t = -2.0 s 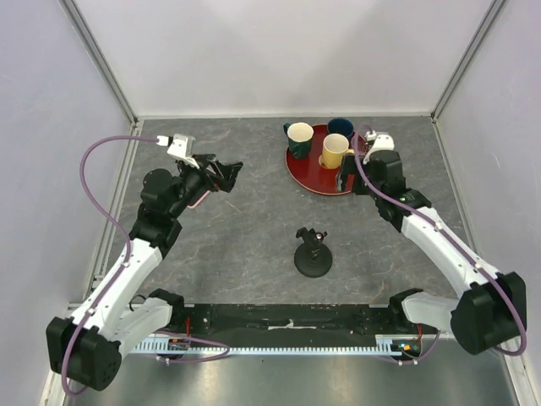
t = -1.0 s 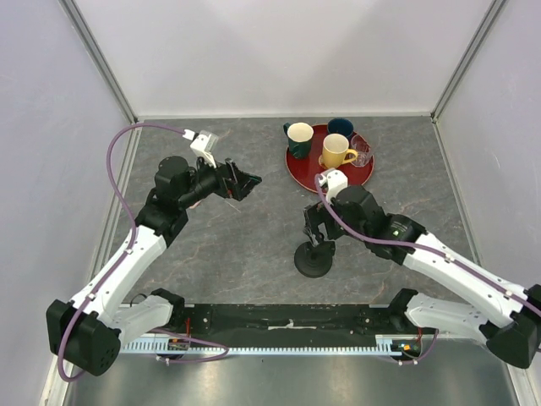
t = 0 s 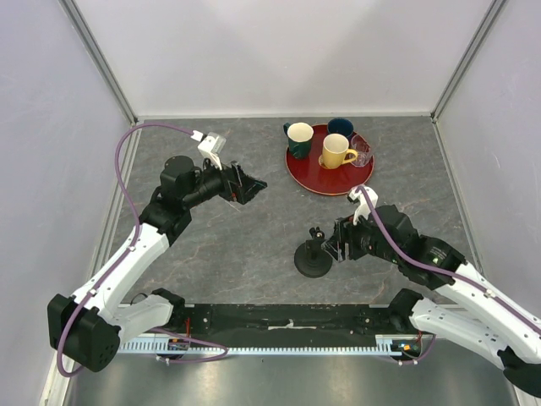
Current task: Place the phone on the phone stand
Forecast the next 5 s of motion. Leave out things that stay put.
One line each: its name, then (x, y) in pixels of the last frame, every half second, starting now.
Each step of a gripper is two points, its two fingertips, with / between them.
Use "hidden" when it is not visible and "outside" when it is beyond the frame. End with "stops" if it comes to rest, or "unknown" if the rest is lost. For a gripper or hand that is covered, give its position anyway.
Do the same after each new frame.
phone in pink case: hidden hidden hidden hidden hidden hidden hidden (199, 188) (199, 188) (199, 188) (215, 189)
black phone stand: (313, 254) (313, 254) (310, 252) (306, 242) (298, 227) (279, 230) stops
robot's left gripper: (247, 175)/(266, 183) (249, 176)/(267, 185) (250, 179)/(269, 187) (249, 179)/(268, 187) (249, 179)/(268, 187) (248, 179)/(267, 186) (228, 176)/(253, 177) (190, 184)/(216, 176) (173, 176)/(192, 163) (175, 185)/(190, 170) (201, 190)/(215, 173)
robot's right gripper: (322, 245)/(339, 238) (321, 251)/(336, 244) (328, 244)/(330, 243) (324, 230)/(328, 229) (309, 216)/(313, 214) (288, 219)/(291, 215) (283, 229)/(301, 207) (293, 229)/(313, 209) (297, 240)/(315, 219) (298, 234)/(318, 214) (300, 234)/(319, 214)

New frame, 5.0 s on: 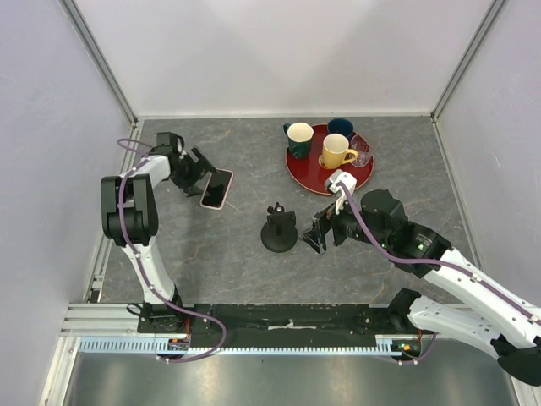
phone in pink case: (216, 189) (230, 188) (230, 188) (229, 188) (229, 188) (229, 188) (228, 184) (231, 171) (238, 152) (242, 149) (241, 147)
robot's left gripper: (205, 192)/(219, 174) (219, 193)/(242, 185) (218, 194)/(241, 186) (221, 196)/(243, 186) (221, 198)/(239, 188) (222, 197)/(238, 188) (217, 199)/(234, 191) (222, 181)/(238, 172) (237, 157)/(249, 154) (242, 157)/(250, 156) (241, 155)/(250, 155)
robot's right gripper: (300, 235)/(319, 214) (295, 233)/(315, 213) (295, 232)/(315, 213) (297, 231)/(318, 212) (297, 231)/(319, 212) (298, 230)/(319, 211) (296, 229)/(318, 211) (296, 222)/(319, 206) (284, 195)/(310, 183) (248, 181)/(275, 169) (245, 166)/(266, 160)

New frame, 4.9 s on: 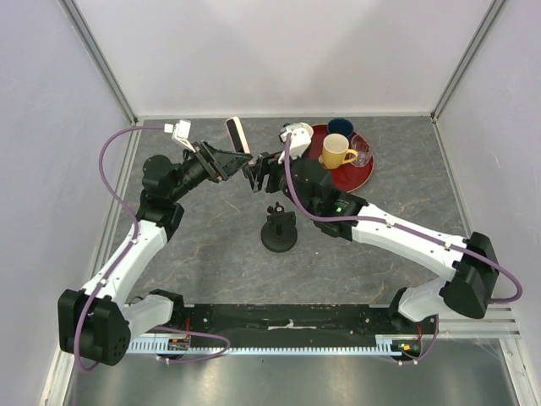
phone in pink case: (241, 147) (243, 148) (282, 141) (293, 167) (292, 201) (288, 209) (286, 207) (286, 191) (286, 186) stops
robot's left gripper: (241, 155)/(250, 155) (242, 157)/(250, 155) (249, 160)/(256, 161) (255, 163)/(259, 170) (257, 169)/(257, 190) (275, 194)/(268, 214) (275, 204)/(275, 204) (273, 190)/(273, 191) (273, 186)/(274, 187) (271, 185)/(271, 185) (274, 179)/(276, 187)
robot's right gripper: (247, 166)/(269, 160) (246, 167)/(250, 166) (281, 162)/(283, 161) (312, 177)/(314, 175) (307, 217)/(308, 215) (302, 225)/(303, 223) (299, 222)/(300, 218) (286, 217)/(300, 201) (295, 194)/(304, 182) (296, 187)/(298, 184) (300, 185)/(301, 185)

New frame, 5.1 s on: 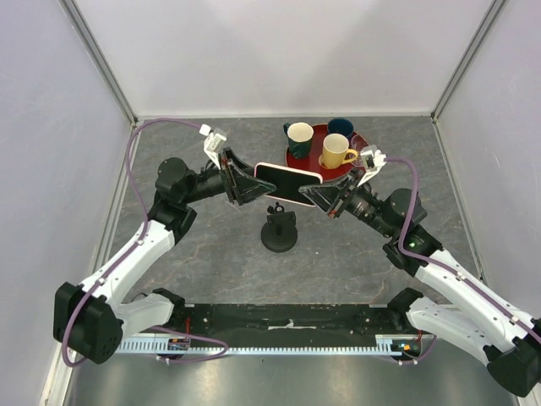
phone in pink case: (288, 184) (299, 192) (290, 208) (283, 222) (285, 220) (282, 217) (274, 207) (268, 197) (269, 201) (277, 208) (280, 218)
robot's left gripper: (271, 177)/(275, 186) (250, 163)/(260, 179) (268, 183)/(268, 204) (288, 207)/(282, 223) (290, 214)/(289, 220) (289, 213)/(289, 214) (272, 196)/(273, 198) (267, 191)/(268, 192) (269, 196)/(269, 197) (275, 191)/(275, 203) (280, 201)/(278, 217)
robot's right gripper: (303, 186)/(303, 185) (319, 187)/(321, 186) (304, 212)/(305, 211) (295, 216)/(296, 214) (298, 215)/(298, 213) (291, 211)/(300, 190) (277, 212)/(289, 196) (261, 216)/(266, 206) (257, 217)/(259, 209) (265, 217)/(266, 216) (276, 232)/(277, 229)

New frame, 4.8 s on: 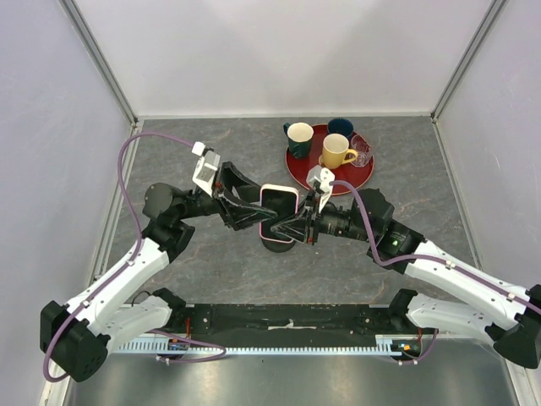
phone in pink case: (279, 214) (282, 224) (284, 226) (282, 218) (267, 198) (261, 191) (261, 191) (263, 193) (265, 196) stops
robot's left gripper: (278, 196)/(277, 212) (284, 207)/(282, 218) (284, 213)/(282, 219) (283, 208)/(283, 210) (262, 182)/(263, 184) (255, 178)/(256, 179) (256, 178)/(258, 179) (257, 178)/(258, 180) (262, 185)/(263, 186) stops
robot's right gripper: (272, 225)/(273, 223) (281, 236)/(282, 233) (282, 237)/(283, 235) (280, 237)/(291, 215) (305, 213)/(328, 198) (295, 228)/(305, 221) (293, 225)/(300, 219) (293, 219)/(296, 217) (296, 214)/(296, 214) (296, 221)/(301, 216) (295, 218)/(300, 214)

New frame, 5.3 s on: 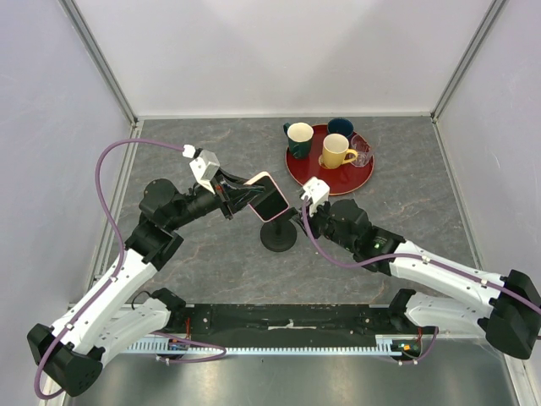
phone in pink case: (267, 197) (268, 198) (279, 221) (290, 219) (297, 214) (293, 212) (287, 210) (279, 206) (278, 201) (264, 195) (256, 198)
black phone stand: (279, 230) (279, 230) (280, 227) (278, 226) (276, 226) (275, 225) (273, 224) (272, 221) (269, 219) (254, 214) (249, 216)
robot's left gripper: (263, 184)/(264, 186) (264, 186)/(265, 187) (278, 211)/(278, 213) (298, 210)/(298, 212) (300, 207)/(300, 209) (294, 202)/(294, 203) (287, 199)/(287, 201) (275, 191)/(277, 192) (282, 187)/(283, 187) (258, 179)/(259, 180) (252, 190)/(253, 190)
robot's right gripper: (293, 216)/(298, 212) (296, 212)/(297, 211) (297, 206)/(298, 204) (290, 205)/(291, 203) (291, 204)/(292, 203) (291, 203)/(292, 201) (294, 202)/(295, 201) (293, 198)/(294, 198) (296, 196)/(297, 196) (287, 209)/(287, 209) (284, 213)/(300, 198)

